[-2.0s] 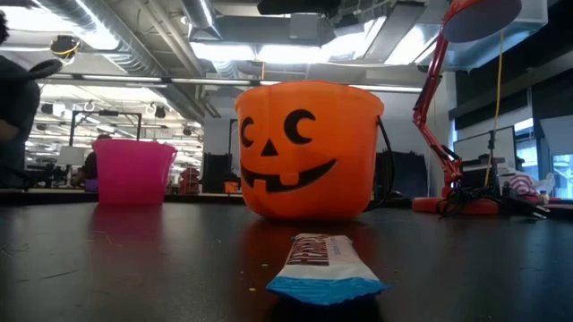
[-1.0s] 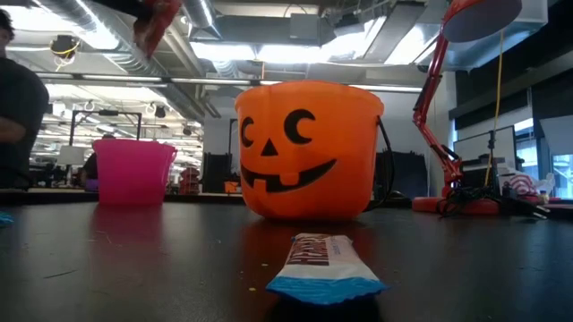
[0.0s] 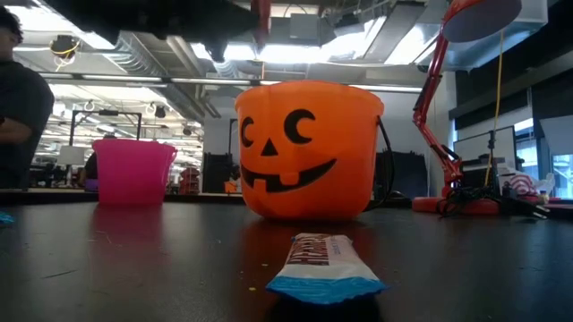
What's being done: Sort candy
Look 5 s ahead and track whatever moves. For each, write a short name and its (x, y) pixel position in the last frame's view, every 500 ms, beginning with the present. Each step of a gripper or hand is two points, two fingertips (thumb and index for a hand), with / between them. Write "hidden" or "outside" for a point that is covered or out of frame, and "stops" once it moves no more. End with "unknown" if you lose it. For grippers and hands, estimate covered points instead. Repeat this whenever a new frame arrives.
white and blue candy bar: (3, 218) (3, 218) (3, 218) (3, 218) (5, 210) (8, 196) (21, 211) (27, 217) stops
red candy packet: hidden hidden hidden hidden hidden hidden hidden (59, 4) hidden (295, 16) (304, 67)
left gripper: (256, 20)/(260, 21) (241, 16)/(250, 13) outside outside outside outside outside outside outside (292, 7)/(298, 9) (289, 42)/(307, 35)

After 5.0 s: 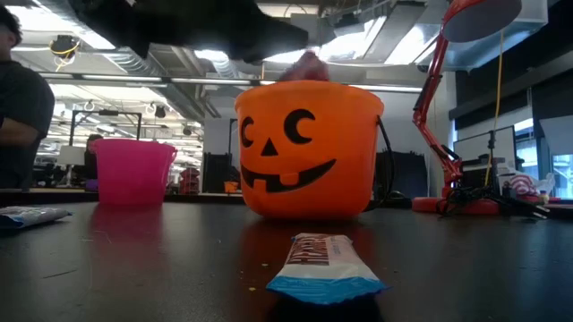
white and blue candy bar: (324, 267) (324, 267) (324, 267) (324, 267) (314, 260) (300, 250) (267, 239) (261, 238) (260, 238) (256, 238) (253, 237)
left gripper: (288, 45)/(308, 38) (245, 13)/(259, 8) outside (201, 9)/(215, 7) (199, 14)/(213, 13) (197, 20)/(211, 19) (195, 22)/(209, 21) (195, 22)/(209, 21) (194, 24)/(209, 23) stops
right gripper: outside outside (332, 55)/(340, 64) (355, 188)/(419, 204) (333, 220)/(389, 237) (305, 232)/(342, 248) (304, 222)/(310, 228) (278, 146)/(287, 151) (290, 191)/(330, 201) (275, 220)/(336, 238) (268, 219)/(308, 236)

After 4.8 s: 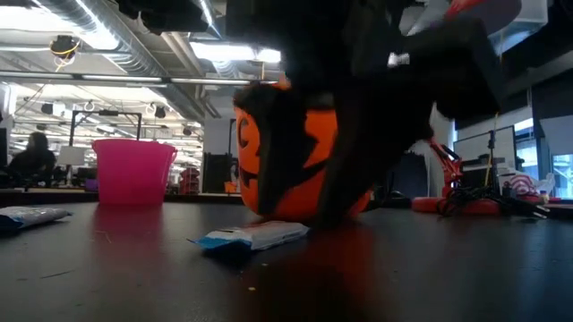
white and blue candy bar: (253, 237) (253, 238) (299, 240) (332, 241) (346, 244) (360, 246) (372, 238) (372, 176) (345, 104) hidden (298, 82)
left gripper: (193, 26)/(207, 27) (193, 26)/(207, 27) (193, 26)/(207, 27) (193, 27)/(206, 28) (192, 29)/(206, 29) (192, 30)/(205, 31) (192, 30)/(205, 31) (192, 30)/(205, 31) (190, 30)/(204, 30) (181, 31)/(194, 31) (168, 36)/(181, 37)
right gripper: (263, 215)/(316, 235) (273, 224)/(299, 237) (324, 227)/(338, 235) (355, 227)/(373, 235) (357, 224)/(402, 235) (359, 220)/(432, 236) (395, 243)/(442, 255) (405, 190)/(415, 196) (371, 106)/(379, 113) outside (314, 97)/(322, 99)

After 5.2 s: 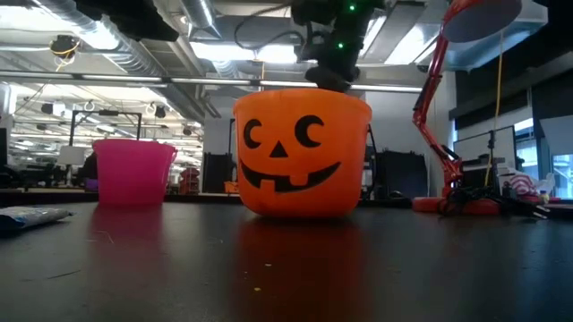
orange pumpkin bucket: (302, 151) (302, 151) (302, 151) (308, 147) (315, 143) stops
left gripper: (167, 37)/(179, 38) (167, 34)/(181, 34) (173, 21)/(187, 20) (172, 18)/(187, 16) (167, 20)/(182, 18) (112, 73)/(127, 79) (17, 152)/(29, 152) (0, 181)/(31, 178) (0, 200)/(44, 203) (0, 219)/(44, 222) (0, 226)/(12, 231)
right gripper: (313, 116)/(324, 118) (312, 101)/(322, 105) (301, 100)/(311, 108) (295, 92)/(309, 99) (291, 82)/(309, 88) outside outside outside outside outside outside

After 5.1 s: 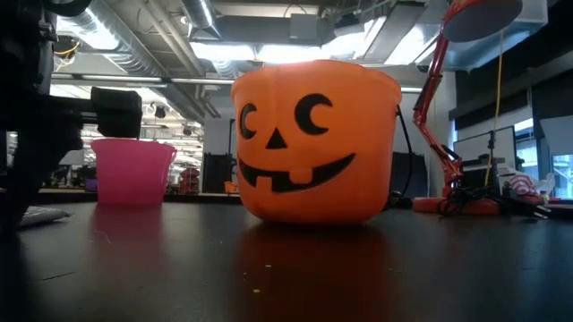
white and blue candy bar: (25, 217) (18, 208) (81, 70) hidden hidden hidden hidden hidden hidden hidden hidden
white and red plastic bag: (522, 183) (522, 183) (522, 183) (522, 183) (522, 183) (537, 161) (545, 148) hidden hidden hidden hidden
left gripper: (0, 227)/(7, 233) (0, 213)/(9, 216) (77, 59)/(86, 61) outside outside outside (282, 89)/(300, 91) outside outside outside outside
right gripper: outside outside outside outside outside outside outside outside outside (461, 0)/(466, 0) (446, 2)/(450, 5)
human hand: outside outside outside outside (531, 166)/(526, 170) (541, 136)/(538, 140) (547, 118)/(545, 123) outside outside outside outside

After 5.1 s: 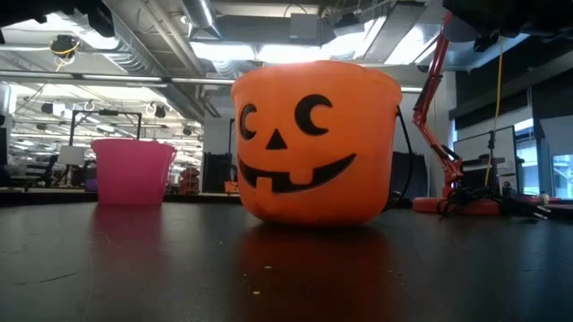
left gripper: outside outside outside outside (106, 0)/(111, 0) (116, 17)/(121, 14) (122, 26)/(127, 23) stops
right gripper: (442, 3)/(446, 6) (441, 10)/(444, 14) (469, 3)/(473, 7) (459, 37)/(462, 41) (448, 71)/(451, 75) (446, 81)/(449, 84) stops

